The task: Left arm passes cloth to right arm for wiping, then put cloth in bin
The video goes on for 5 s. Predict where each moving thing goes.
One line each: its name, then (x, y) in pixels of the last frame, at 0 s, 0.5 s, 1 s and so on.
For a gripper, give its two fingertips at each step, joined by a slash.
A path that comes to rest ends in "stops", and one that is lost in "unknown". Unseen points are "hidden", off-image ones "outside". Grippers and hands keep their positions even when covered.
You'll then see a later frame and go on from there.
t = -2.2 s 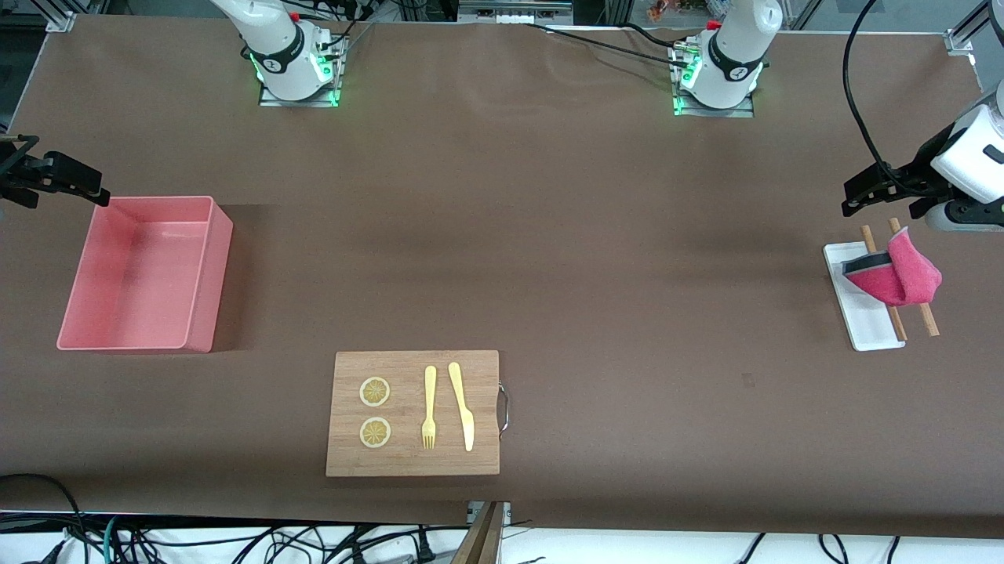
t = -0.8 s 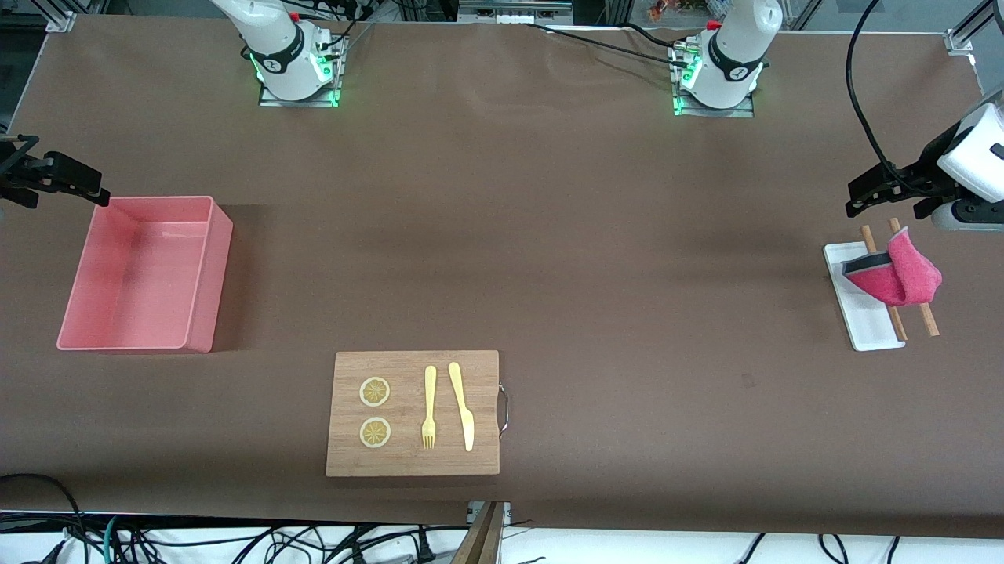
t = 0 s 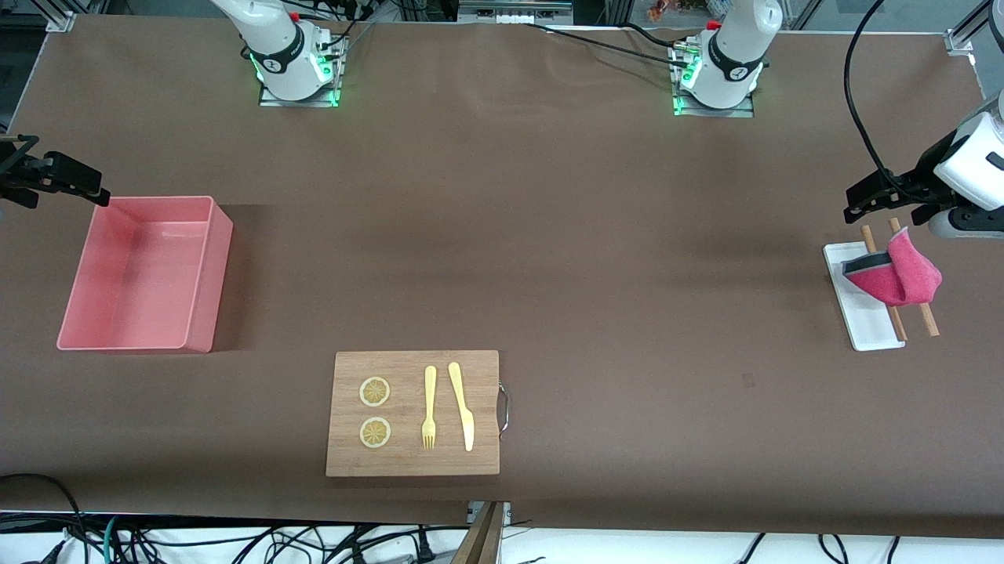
pink cloth: (897, 274) (897, 274) (897, 274) (897, 274) (897, 274) (896, 274) (894, 274) (898, 277) (901, 280) (836, 276) (673, 266)
robot's left gripper: (848, 217)/(911, 218) (848, 219)/(911, 220) (818, 240)/(877, 243) (877, 236)/(936, 235) (921, 268)/(974, 264) (889, 283)/(935, 279) (900, 281)/(926, 279) (916, 278)/(917, 278) (935, 276)/(936, 276) (892, 253)/(894, 253) (691, 238)/(692, 238)
robot's right gripper: (38, 202)/(104, 200) (38, 202)/(103, 200) (37, 202)/(103, 200) (37, 202)/(102, 200) (36, 202)/(102, 200) (36, 202)/(102, 200) (36, 202)/(102, 200) (36, 202)/(101, 200) (35, 201)/(101, 200) (33, 203)/(98, 202) (91, 230)/(146, 226)

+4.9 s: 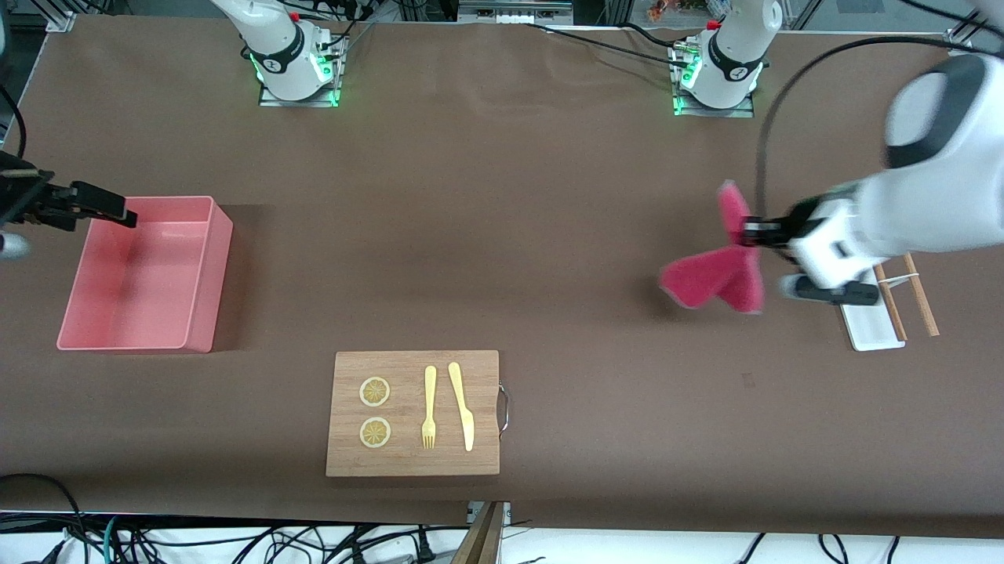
pink cloth: (720, 266) (541, 265) (441, 274) (405, 272) (407, 274) (409, 274) (411, 274) (416, 273) (418, 273) (426, 298) (428, 303)
robot's left gripper: (747, 241)/(748, 241) (557, 241)/(559, 241) (442, 251)/(443, 250) (401, 248)/(402, 248) (402, 251)/(403, 250) (403, 252)/(404, 252) (404, 253)/(405, 253) (404, 254)/(405, 254) (405, 255)/(406, 255) (422, 285)/(444, 275) (620, 333)/(659, 314)
robot's right gripper: (75, 224)/(131, 221) (132, 246)/(186, 239) (236, 271)/(285, 280) (280, 286)/(320, 304) (322, 288)/(354, 313) (351, 285)/(378, 315) (373, 282)/(395, 316) (395, 287)/(403, 302) (403, 292)/(403, 293) (402, 292)/(402, 293) (418, 276)/(419, 276)

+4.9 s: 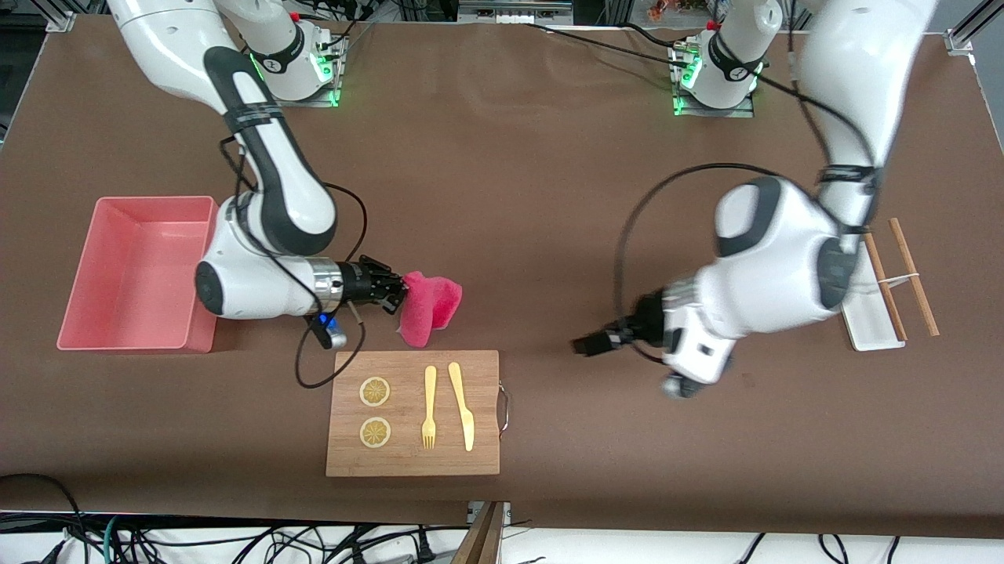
pink cloth: (428, 304) (428, 299) (374, 296) (319, 293) (291, 294) (323, 307) (411, 299) (436, 290) (395, 294) (339, 292) (251, 287)
robot's left gripper: (577, 344)/(615, 325) (713, 266)/(759, 249) (803, 196)/(856, 183) (818, 197)/(871, 184) (830, 188)/(885, 175) (833, 181)/(890, 172) (837, 184)/(894, 181) (839, 190)/(898, 186) (826, 188)/(886, 186) stops
robot's right gripper: (413, 282)/(413, 283) (400, 274)/(401, 275) (311, 290)/(312, 290) (235, 291)/(236, 291) (240, 297)/(241, 297) (335, 293)/(336, 293) (418, 286)/(419, 286) (422, 291)/(423, 291) (335, 296)/(336, 297) (271, 301)/(272, 301) (211, 284)/(213, 284)

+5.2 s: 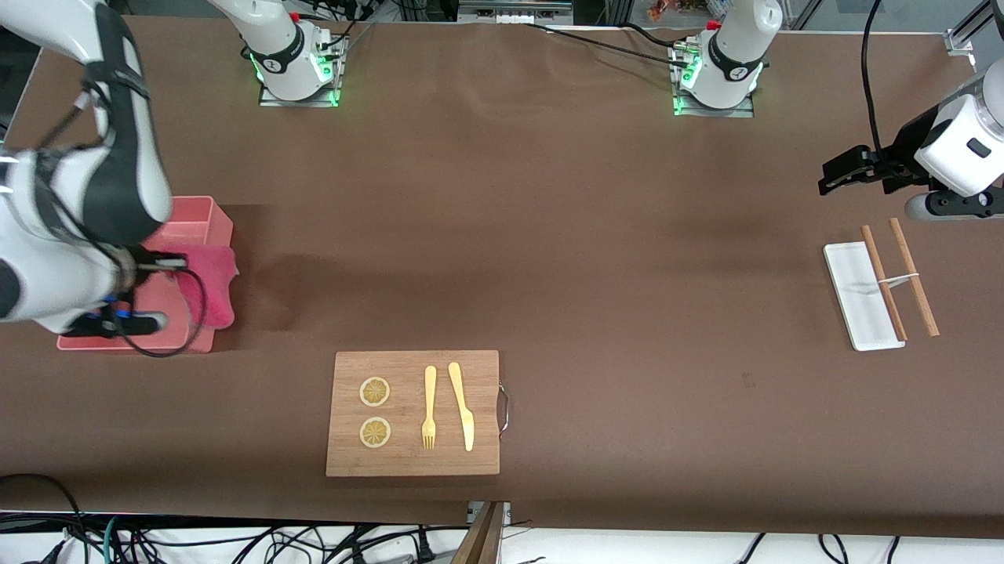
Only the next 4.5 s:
pink cloth: (199, 284) (120, 240) (108, 236) (135, 244) (158, 260) (166, 259) (173, 257) stops
robot's right gripper: (170, 259)/(171, 259) (60, 216)/(61, 216) (54, 211)/(55, 211) (84, 225)/(85, 225) (115, 246)/(124, 245) (94, 263)/(136, 259) (75, 276)/(127, 268) (48, 239)/(107, 223) outside/(66, 180) (24, 163)/(91, 160)

